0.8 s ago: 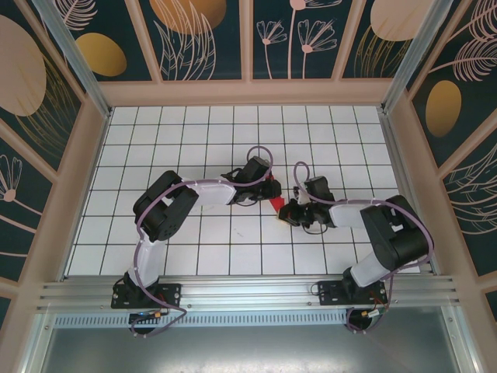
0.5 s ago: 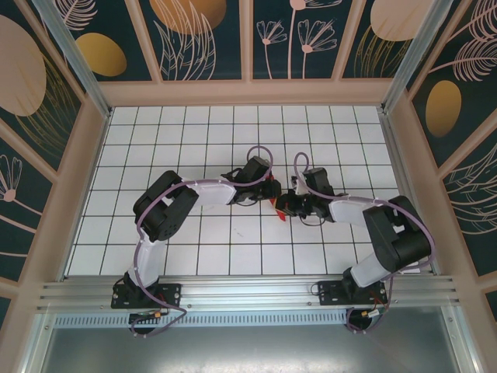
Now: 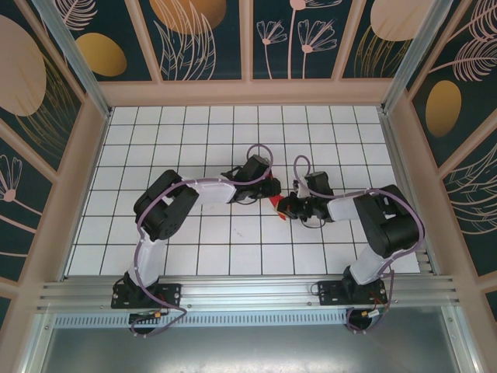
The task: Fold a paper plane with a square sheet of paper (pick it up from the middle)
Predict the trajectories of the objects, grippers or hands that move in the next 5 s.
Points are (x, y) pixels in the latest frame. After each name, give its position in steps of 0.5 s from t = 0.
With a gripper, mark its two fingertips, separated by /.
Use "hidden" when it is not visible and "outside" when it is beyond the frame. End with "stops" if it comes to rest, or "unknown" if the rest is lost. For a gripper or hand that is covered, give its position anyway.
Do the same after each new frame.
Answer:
red paper plane: (275, 194) (275, 194) (275, 194) (275, 194) (275, 194) (275, 194) (275, 194) (274, 194) (274, 194) (272, 193) (263, 193)
robot's left gripper: (269, 189)/(277, 188) (272, 190)/(277, 189) (278, 192)/(278, 192) (276, 193)/(276, 193) (274, 189)/(275, 188) (268, 181)/(270, 181) (260, 174)/(263, 173) (248, 165)/(254, 164) (240, 180)/(248, 178) (240, 180)/(248, 178) (231, 174)/(239, 171)
robot's right gripper: (276, 209)/(277, 209) (278, 209)/(278, 209) (278, 209)/(278, 209) (278, 209)/(278, 209) (278, 210)/(278, 210) (278, 210)/(279, 210) (279, 210)/(279, 210) (277, 185)/(284, 188) (281, 191)/(290, 194) (271, 195)/(278, 196) (256, 196)/(258, 196)

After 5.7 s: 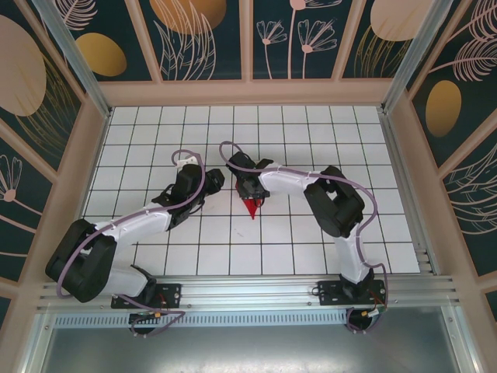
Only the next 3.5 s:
robot's left gripper: (210, 177)/(219, 173) (210, 179)/(219, 175) (209, 178)/(218, 173) (207, 175)/(216, 171) (193, 177)/(210, 171) (128, 181)/(154, 169) (130, 178)/(158, 172) (130, 172)/(157, 167)
robot's right gripper: (249, 193)/(256, 193) (249, 193)/(254, 193) (250, 192)/(252, 192) (246, 188)/(258, 187) (252, 157)/(276, 157) (345, 180)/(369, 188) (335, 173)/(358, 177) (334, 169)/(360, 172)

